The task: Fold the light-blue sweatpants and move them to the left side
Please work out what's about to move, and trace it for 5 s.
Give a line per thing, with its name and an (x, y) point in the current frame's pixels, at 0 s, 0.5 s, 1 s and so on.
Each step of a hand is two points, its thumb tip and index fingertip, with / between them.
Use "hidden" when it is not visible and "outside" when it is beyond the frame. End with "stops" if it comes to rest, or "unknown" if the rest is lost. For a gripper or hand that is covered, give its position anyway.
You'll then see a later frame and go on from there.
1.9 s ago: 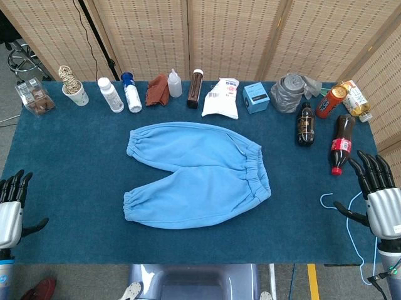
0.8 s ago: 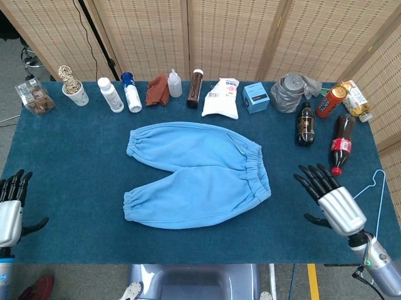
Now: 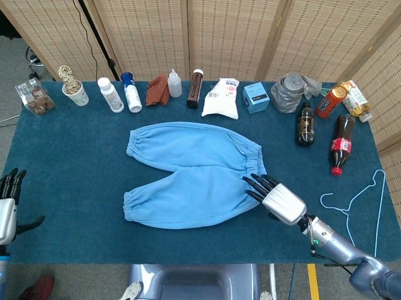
light-blue sweatpants: (199, 175) (199, 175) (199, 175) (199, 173) (198, 172) (199, 171) (199, 171) (199, 171) (199, 169) (199, 167) (198, 166)
left robot hand: (44, 217)/(26, 171) (44, 217)/(26, 171) (53, 217)/(41, 171) (80, 217)/(85, 175) (121, 221)/(137, 186) (139, 224)/(156, 189) (141, 226)/(157, 191) (143, 226)/(160, 191) (147, 214)/(159, 191) (145, 204)/(150, 197) (142, 194)/(146, 187)
right robot hand: (269, 214)/(246, 191) (256, 208)/(237, 194) (254, 208)/(240, 196) (255, 207)/(247, 197) (256, 207)/(253, 197) (258, 206)/(255, 196) (257, 204)/(254, 195) (255, 204)/(253, 195) (254, 204)/(253, 195) (254, 205)/(253, 196) (249, 203)/(247, 193)

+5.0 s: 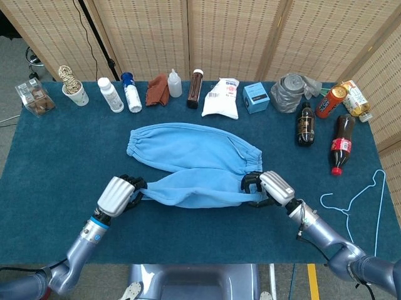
light-blue sweatpants: (198, 166) (197, 159) (200, 154) (201, 151) (201, 150) stops
left robot hand: (142, 194)/(146, 187) (141, 169)/(145, 163) (142, 151)/(146, 144) (145, 141)/(148, 133) (145, 137)/(149, 123) (140, 140)/(143, 103) (129, 148)/(130, 105) (93, 174)/(87, 129) (69, 191)/(57, 145) (65, 191)/(50, 146) (64, 190)/(49, 145)
right robot hand: (249, 203)/(247, 193) (239, 177)/(239, 167) (244, 153)/(246, 144) (245, 141)/(249, 131) (247, 135)/(250, 119) (252, 136)/(253, 95) (260, 142)/(255, 101) (262, 161)/(246, 131) (256, 170)/(233, 149) (246, 167)/(223, 150) (247, 163)/(234, 151)

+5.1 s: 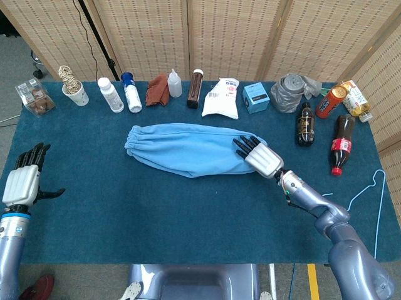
light-blue sweatpants: (199, 149) (201, 150) (209, 153) (211, 156) (198, 155) (188, 153) (185, 151) (186, 148) stops
left robot hand: (65, 190)/(49, 145) (65, 190)/(51, 146) (66, 192)/(52, 147) (67, 192)/(53, 147) (67, 192)/(53, 147) (64, 191)/(51, 147) (64, 191)/(50, 147) (67, 190)/(54, 145) (93, 178)/(93, 134) (128, 163)/(140, 122) (152, 159)/(171, 121)
right robot hand: (248, 163)/(237, 151) (251, 164)/(242, 155) (263, 169)/(252, 160) (261, 171)/(251, 163) (235, 163)/(225, 155) (212, 144)/(202, 134) (203, 142)/(191, 126) (205, 143)/(195, 109) (264, 162)/(257, 120) (302, 184)/(300, 140) (319, 196)/(323, 150)

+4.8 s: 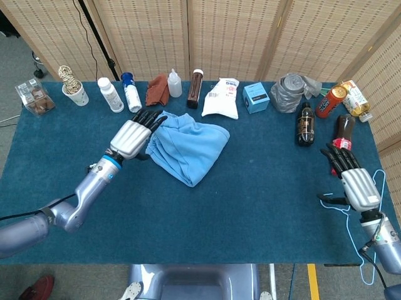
light-blue sweatpants: (187, 147) (186, 147) (185, 148) (185, 148) (186, 146) (185, 145) (172, 143) (142, 139) (86, 137) (85, 148) (94, 157)
left robot hand: (149, 156)/(167, 117) (157, 162)/(178, 128) (157, 167)/(178, 133) (158, 163)/(176, 133) (162, 154)/(177, 132) (163, 149)/(175, 133) (152, 145)/(161, 133) (122, 141)/(128, 131) (68, 136)/(73, 124) (66, 150)/(73, 139) (79, 171)/(95, 137)
right robot hand: (318, 196)/(321, 150) (321, 197)/(327, 151) (322, 197)/(330, 151) (322, 197)/(329, 151) (321, 198)/(328, 151) (320, 199)/(328, 152) (319, 200)/(327, 153) (316, 202)/(325, 154) (314, 205)/(319, 158) stops

